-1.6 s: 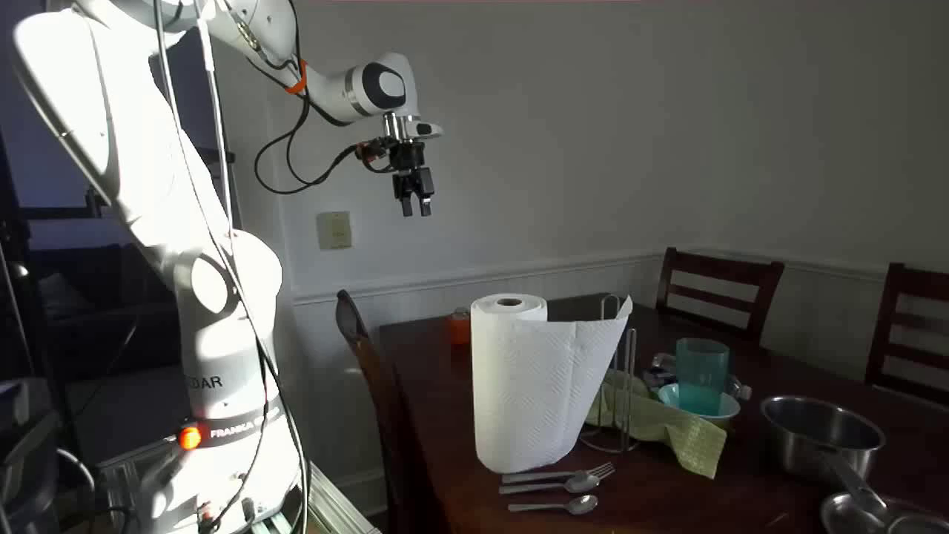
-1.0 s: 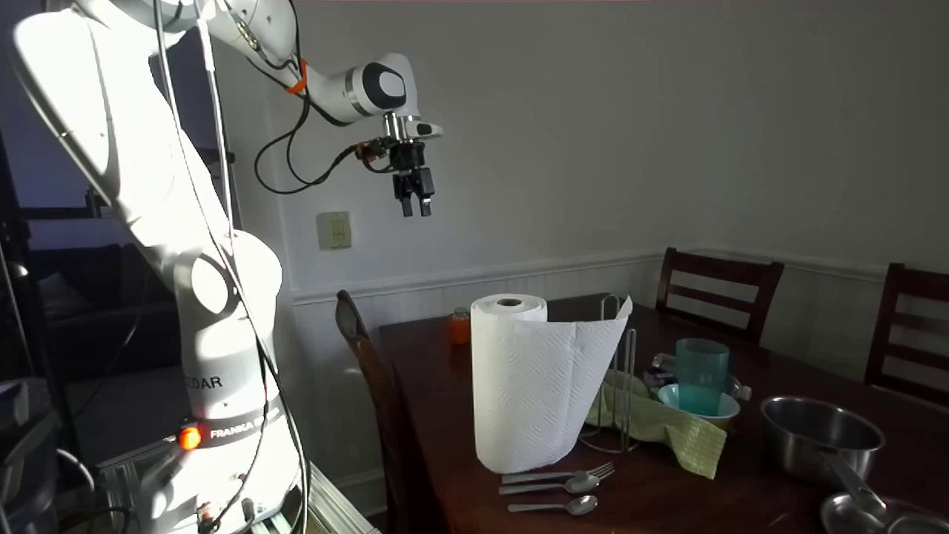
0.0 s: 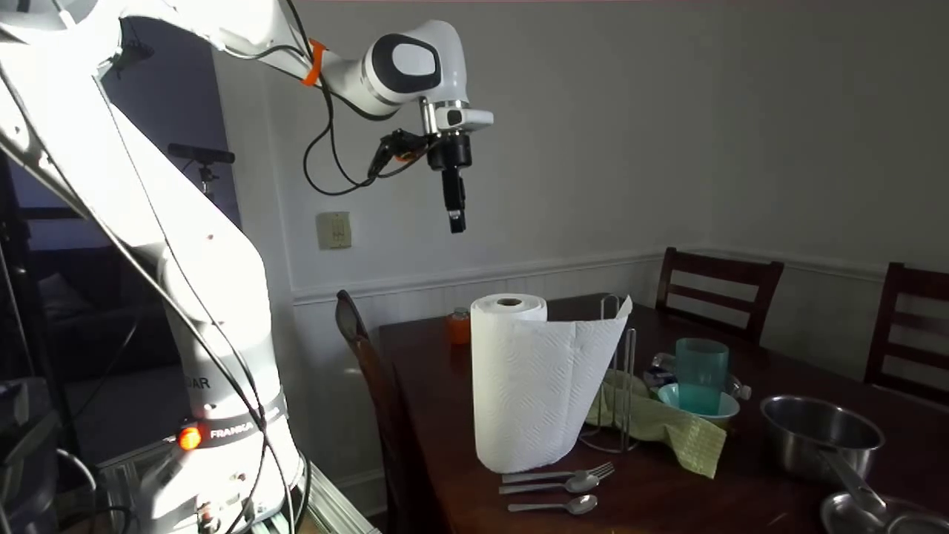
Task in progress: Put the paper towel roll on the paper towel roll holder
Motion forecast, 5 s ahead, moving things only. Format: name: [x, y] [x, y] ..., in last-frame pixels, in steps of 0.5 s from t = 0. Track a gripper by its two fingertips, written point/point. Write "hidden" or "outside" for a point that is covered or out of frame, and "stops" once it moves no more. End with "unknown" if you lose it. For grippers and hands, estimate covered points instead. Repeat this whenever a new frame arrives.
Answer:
white paper towel roll: [519, 384] [519, 384] [519, 384] [519, 384] [519, 384] [519, 384] [519, 384] [521, 382] [525, 374] [533, 331] [550, 264]
gripper: [460, 232]/[463, 230] [465, 253]/[471, 247] [464, 255]/[471, 248] [480, 267]/[484, 257] [484, 300]/[490, 286] [502, 318]/[506, 301] [507, 326]/[512, 308] [506, 334]/[510, 321] [509, 322]/[510, 318] [512, 271]/[513, 268] [525, 190]/[525, 190]

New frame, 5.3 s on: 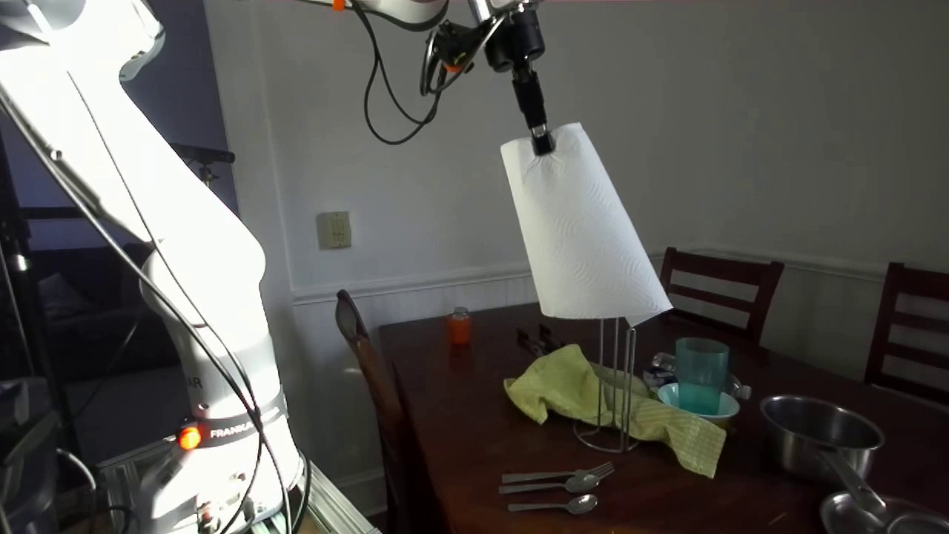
white paper towel roll: [572, 225] [617, 227] [625, 227] [622, 224] [622, 213] [614, 218] [612, 222] [613, 226] [616, 233] [617, 241] [612, 274]
gripper: [548, 152]/[548, 152] [594, 156]/[593, 155] [605, 159]/[604, 158] [603, 152]/[601, 151] [604, 135]/[603, 135] [598, 148]/[597, 147] [602, 153]/[600, 152] [601, 161]/[599, 160] [607, 158]/[606, 157] [609, 169]/[607, 168] [614, 190]/[609, 186]

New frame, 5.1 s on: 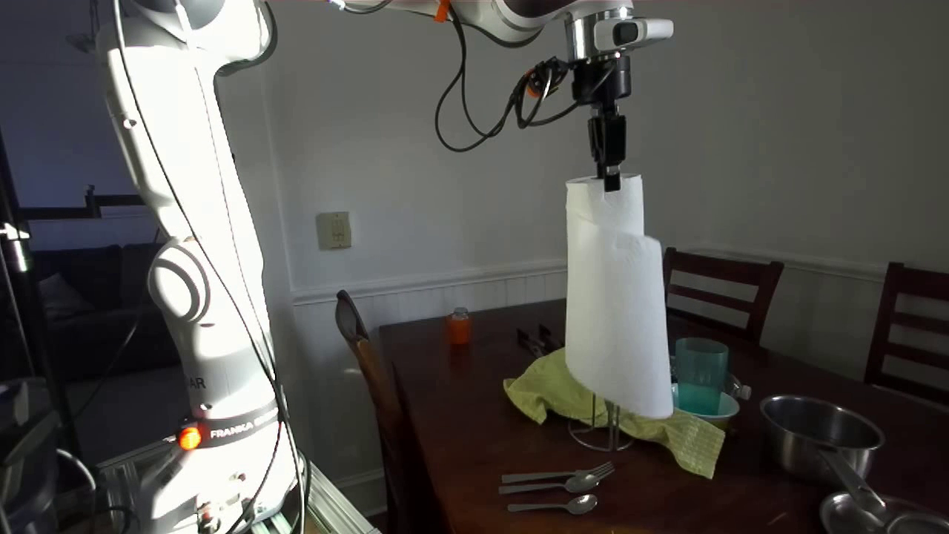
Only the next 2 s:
white paper towel roll: [611, 283] [610, 319] [608, 354] [608, 368] [608, 368]
gripper: [615, 190]/[609, 185] [617, 184]/[606, 177] [618, 179]/[607, 172] [601, 136]/[591, 132] [586, 121]/[577, 117]

